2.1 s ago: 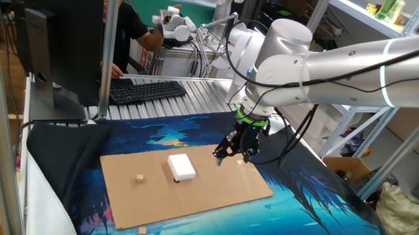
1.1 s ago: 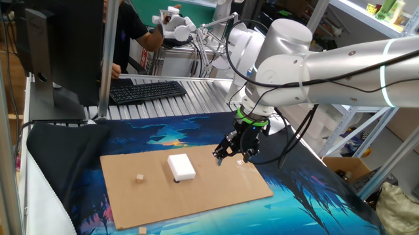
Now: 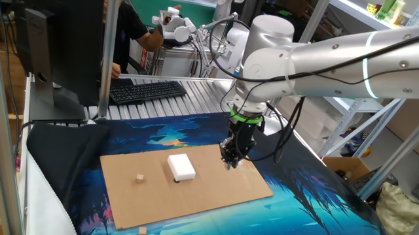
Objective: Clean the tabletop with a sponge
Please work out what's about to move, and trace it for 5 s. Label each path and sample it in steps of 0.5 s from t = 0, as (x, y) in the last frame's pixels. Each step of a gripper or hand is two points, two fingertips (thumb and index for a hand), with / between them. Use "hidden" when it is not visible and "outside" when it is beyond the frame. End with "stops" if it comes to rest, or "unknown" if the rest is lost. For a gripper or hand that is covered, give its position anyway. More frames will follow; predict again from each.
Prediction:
hand on the right: (166, 20)/(180, 7) (166, 20)/(180, 7) (165, 20)/(180, 7) (163, 22)/(178, 9) (160, 22)/(174, 9) (156, 21)/(171, 8) stops
gripper: (227, 168)/(233, 167) (230, 168)/(230, 168) (227, 169)/(227, 169) (221, 170)/(221, 170) (213, 169)/(213, 169) (205, 164)/(205, 164) (198, 160)/(198, 160) stops

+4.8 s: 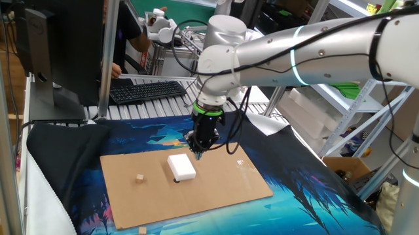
hand on the right: (152, 21)/(166, 8) (157, 24)/(172, 12) (167, 29)/(182, 17) (169, 31)/(183, 19) (167, 30)/(181, 18) (165, 30)/(180, 17) (163, 30)/(178, 18) (162, 31)/(176, 21) (161, 32)/(174, 23) stops
gripper: (197, 159)/(197, 159) (197, 158)/(197, 158) (197, 159)/(197, 159) (197, 159)/(197, 159) (198, 159)/(198, 159) (194, 155)/(194, 155) (188, 150)/(188, 150) (187, 150)/(187, 150) (185, 154)/(185, 154) (182, 155)/(185, 155) (177, 157)/(191, 156)

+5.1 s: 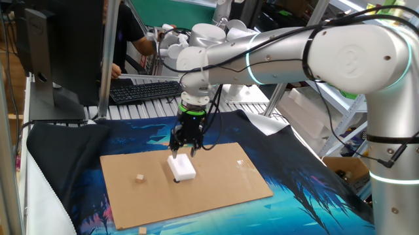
white sponge: (181, 167) (181, 167) (181, 167) (181, 167) (181, 167) (181, 167) (182, 167) (183, 168) (182, 167) (183, 166) (190, 162)
gripper: (175, 158)/(191, 157) (174, 159)/(192, 158) (171, 160)/(195, 158) (170, 162)/(195, 160) (170, 164)/(195, 162) (172, 165)/(192, 163) (175, 166)/(188, 164) (179, 166)/(183, 165) (179, 165)/(183, 164) (179, 164)/(183, 163) (184, 159)/(188, 159)

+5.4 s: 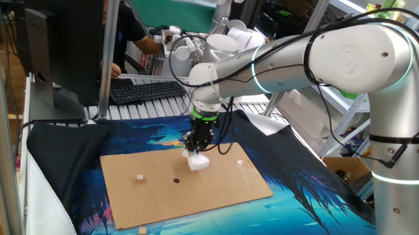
white sponge: (196, 159) (201, 159) (208, 159) (206, 161) (205, 162) (202, 164) (196, 164) (188, 165) (183, 168) stops
brown cardboard sheet: (179, 182) (179, 182) (179, 182) (179, 182) (179, 183) (177, 183) (174, 185) (171, 186) (169, 189) stops
small wooden cube: (139, 178) (139, 178) (139, 178) (139, 178) (139, 178) (137, 180) (133, 181) (129, 182) (126, 185) stops
hand on the right: (168, 39)/(181, 29) (171, 39)/(184, 30) (174, 40)/(187, 31) (173, 41)/(186, 32) (172, 42)/(185, 34) (170, 42)/(184, 34) (167, 42)/(181, 34) (163, 42)/(177, 33) (160, 42)/(174, 34) stops
gripper: (192, 157)/(195, 156) (202, 156)/(205, 155) (203, 157)/(207, 156) (203, 161)/(207, 160) (202, 160)/(205, 160) (198, 162)/(201, 161) (192, 162)/(195, 161) (183, 163)/(187, 163) (180, 166)/(184, 165) stops

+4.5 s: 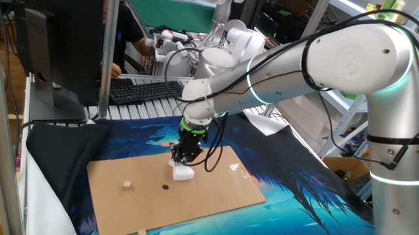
hand on the left: (121, 70)/(120, 75) (121, 70)/(120, 75) (133, 73)/(134, 78) (148, 75)/(152, 82) (164, 78)/(170, 86) (164, 79)/(171, 86) (164, 80)/(172, 86) (164, 80)/(172, 87) (164, 80)/(172, 88) (164, 78)/(171, 85) outside
hand on the right: (159, 43)/(174, 35) (159, 43)/(174, 34) (159, 42)/(174, 34) (159, 42)/(174, 34) (159, 42)/(174, 34) (162, 46)/(176, 37) (166, 50)/(178, 40) (168, 51)/(180, 41) (170, 52)/(182, 42) stops

